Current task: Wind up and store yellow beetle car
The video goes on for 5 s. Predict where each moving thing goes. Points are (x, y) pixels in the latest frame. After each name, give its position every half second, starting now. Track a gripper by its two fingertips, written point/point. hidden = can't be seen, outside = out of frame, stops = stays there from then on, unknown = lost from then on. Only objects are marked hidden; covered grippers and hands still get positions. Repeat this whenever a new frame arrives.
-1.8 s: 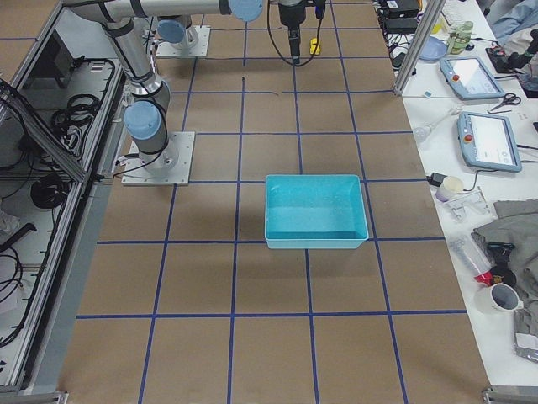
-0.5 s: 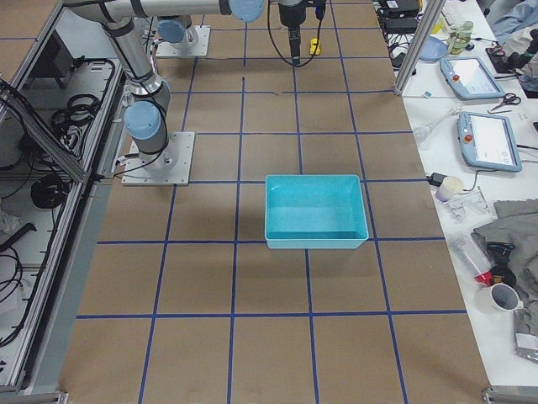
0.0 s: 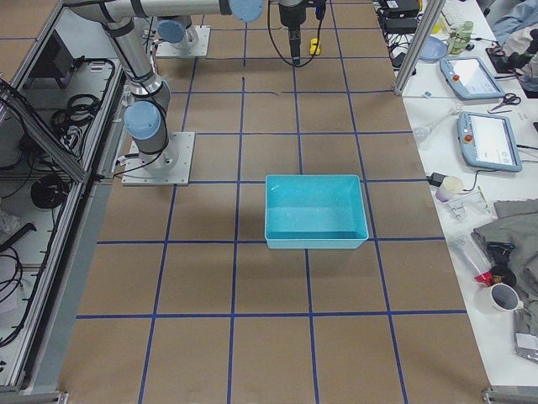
robot's left gripper: outside outside outside outside outside outside/(301, 1) (294, 5)/(311, 10) (301, 19)/(319, 22) (301, 31)/(319, 34) (302, 40)/(319, 43) (304, 44)/(321, 47)

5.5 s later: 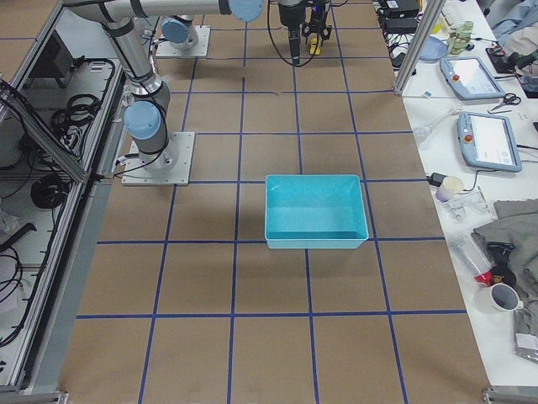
robot's left gripper: (305, 46)/(320, 48) (310, 46)/(318, 47) (312, 49)/(320, 49) (311, 54)/(319, 54) (310, 56)/(318, 57) (311, 59)/(319, 59) (311, 56)/(319, 56) (312, 53)/(319, 53) (311, 51)/(319, 51) (310, 49)/(318, 49) (310, 45)/(323, 45)

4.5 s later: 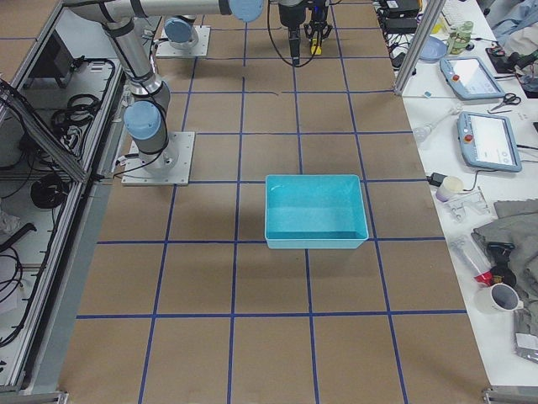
yellow beetle toy car: (316, 46) (318, 56) (320, 72) (326, 101) (330, 121) (331, 126) stops
robot's left gripper: (310, 49)/(318, 49) (310, 45)/(324, 45) (312, 31)/(329, 32) (311, 15)/(324, 20) outside/(316, 7) outside outside outside outside outside/(289, 1) outside/(287, 1)
robot's right gripper: (296, 49)/(296, 65) (296, 48)/(296, 65) (296, 48)/(296, 65) (296, 48)/(296, 65) (297, 50)/(297, 66) (299, 59)/(302, 75) (314, 80)/(326, 94) (319, 103)/(340, 109) (320, 120)/(341, 119) (319, 126)/(338, 125) (324, 127)/(334, 127)

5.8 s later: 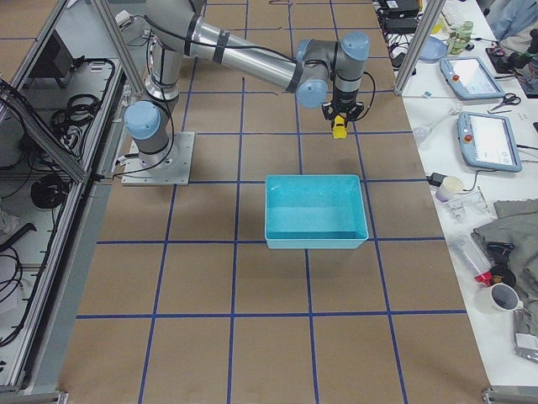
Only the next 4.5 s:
yellow beetle toy car: (339, 126) (325, 171) (312, 212) (311, 216) (311, 220) stops
robot's right gripper: (333, 126)/(344, 126) (323, 175)/(336, 175) (305, 211)/(317, 212) (304, 222)/(317, 222) (297, 207)/(323, 207) (283, 160)/(311, 169) (281, 115)/(301, 132) (285, 86)/(298, 104) (286, 55)/(292, 71) (289, 50)/(293, 66)

